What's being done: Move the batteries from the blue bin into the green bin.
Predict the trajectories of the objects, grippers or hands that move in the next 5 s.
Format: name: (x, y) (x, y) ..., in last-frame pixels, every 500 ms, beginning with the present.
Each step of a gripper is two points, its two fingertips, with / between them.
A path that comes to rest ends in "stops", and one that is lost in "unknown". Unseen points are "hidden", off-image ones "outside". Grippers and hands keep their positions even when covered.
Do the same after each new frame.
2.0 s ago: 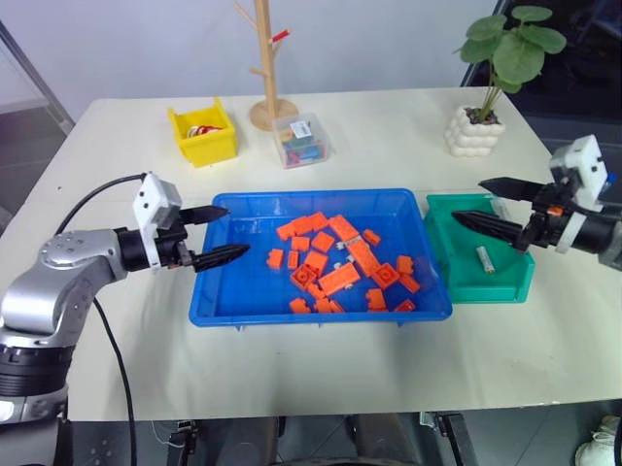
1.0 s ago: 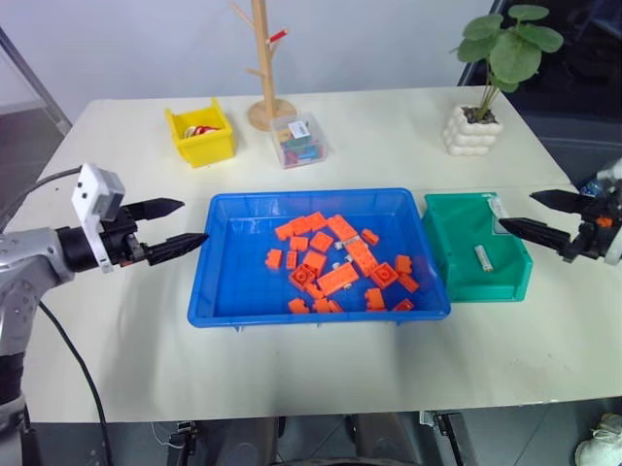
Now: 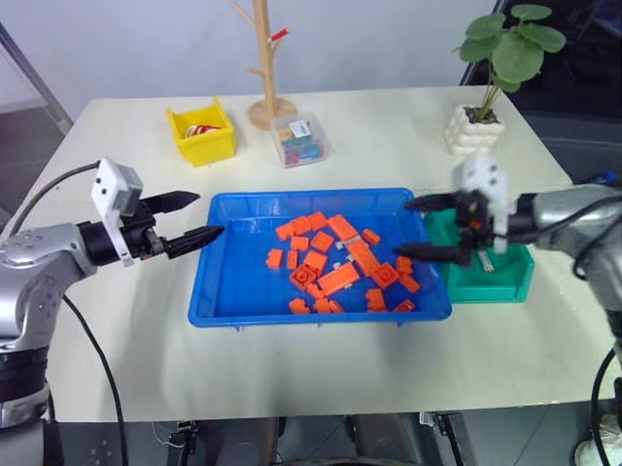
long orange brick: (339, 279) (338, 279) (337, 279) (336, 279) (332, 278) (331, 278) (330, 278) (332, 279) (335, 283) (334, 289) (319, 283)
left gripper: (201, 196)/(224, 228) (200, 217)/(224, 249) (212, 237)/(232, 274) (214, 228)/(234, 266) (215, 226)/(236, 263) (214, 225)/(236, 263) (213, 224)/(235, 262) (213, 221)/(236, 257) (213, 217)/(237, 253) stops
right gripper: (404, 206)/(393, 250) (339, 246)/(348, 290) (329, 253)/(342, 297) (331, 262)/(341, 295) (329, 262)/(340, 290) (327, 259)/(336, 292) (319, 255)/(330, 297) (316, 260)/(326, 294) (316, 270)/(325, 292) (324, 280)/(334, 303) (311, 273)/(320, 295)

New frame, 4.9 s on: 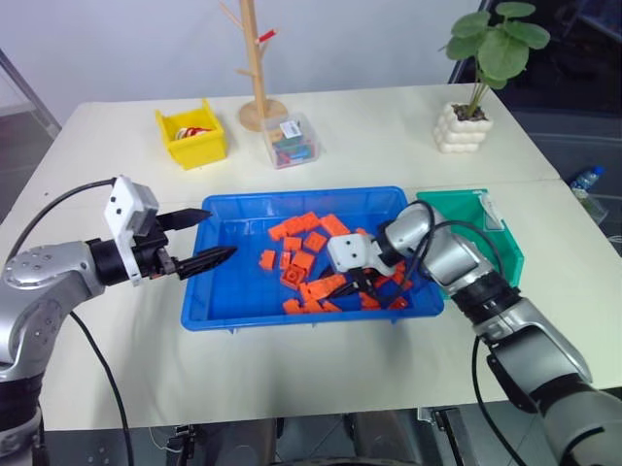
grey battery: (350, 274) (352, 272) (350, 273) (349, 275) (349, 279) (348, 242) (384, 209) (457, 217) (478, 250) hidden hidden
long orange brick: (327, 285) (287, 272) (289, 277) (292, 283) (294, 287) stops
left gripper: (213, 214)/(237, 249) (213, 214)/(237, 249) (220, 214)/(244, 251) (228, 214)/(250, 252) (232, 214)/(254, 252) (243, 203)/(263, 245) (264, 195)/(277, 236) (279, 191)/(292, 230) (286, 190)/(297, 227) (276, 195)/(289, 234) (264, 202)/(278, 243)
right gripper: (319, 277)/(327, 297) (278, 260)/(292, 285) (300, 259)/(312, 290) (322, 259)/(333, 294) (337, 268)/(342, 290) (340, 235)/(343, 250) (376, 204)/(376, 216) (452, 211)/(451, 222) (486, 202)/(475, 238) (430, 216)/(422, 258) (357, 236)/(356, 279)

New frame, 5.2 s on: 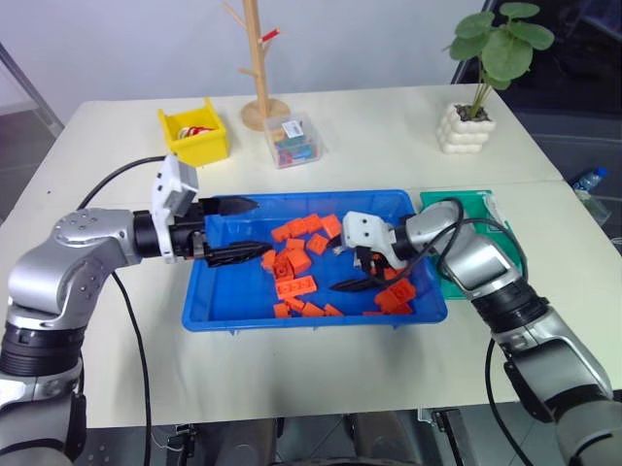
grey battery: hidden hidden hidden hidden hidden hidden hidden (464, 255) (469, 263) (476, 270) hidden
grey battery: (344, 246) (350, 243) (345, 231) (336, 226) (335, 226) (333, 226) (352, 214) (437, 179) (471, 233) (480, 257) hidden
grey battery: (358, 255) (357, 252) (354, 242) (354, 239) (352, 239) (351, 239) (350, 239) (353, 239) stops
blue plastic bin: (314, 260) (313, 258) (311, 248) (311, 247) (310, 247) (308, 248) (308, 247) (310, 247) stops
long orange brick: (295, 287) (295, 285) (295, 274) (295, 273) (294, 273) (293, 274) (292, 274) (294, 273) stops
left gripper: (259, 205)/(273, 247) (259, 203)/(274, 244) (260, 202)/(277, 242) (260, 204)/(277, 244) (259, 204)/(275, 246) (257, 206)/(273, 248) (260, 200)/(278, 241) (283, 175)/(297, 214) (296, 182)/(308, 219) (284, 200)/(295, 239) (273, 214)/(285, 254)
right gripper: (328, 245)/(329, 287) (336, 238)/(337, 278) (341, 221)/(338, 260) (345, 207)/(340, 244) (337, 210)/(332, 245) (331, 213)/(327, 245) (352, 201)/(347, 228) (439, 166)/(427, 196) (467, 192)/(450, 226) (414, 197)/(403, 237) (362, 212)/(358, 250)

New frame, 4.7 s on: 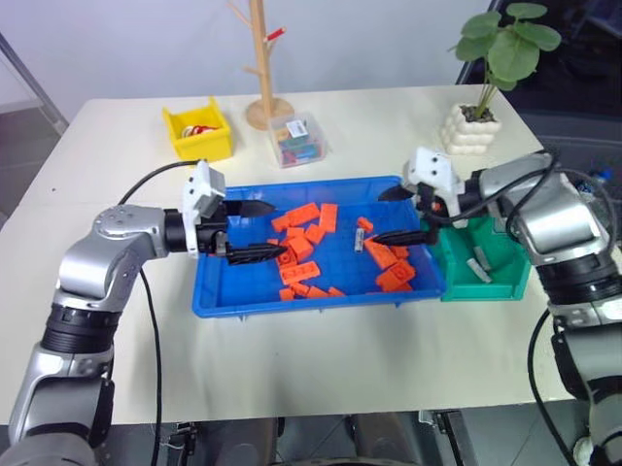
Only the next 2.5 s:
grey battery: (360, 240) (356, 239) (355, 239) (354, 241) (399, 226) (455, 206)
left gripper: (276, 209)/(288, 249) (270, 217)/(284, 258) (271, 217)/(285, 259) (271, 213)/(286, 254) (288, 200)/(301, 241) (309, 185)/(319, 226)
right gripper: (377, 199)/(371, 240) (351, 221)/(349, 258) (350, 225)/(350, 260) (351, 228)/(349, 256) (397, 212)/(391, 239) (455, 192)/(444, 219)

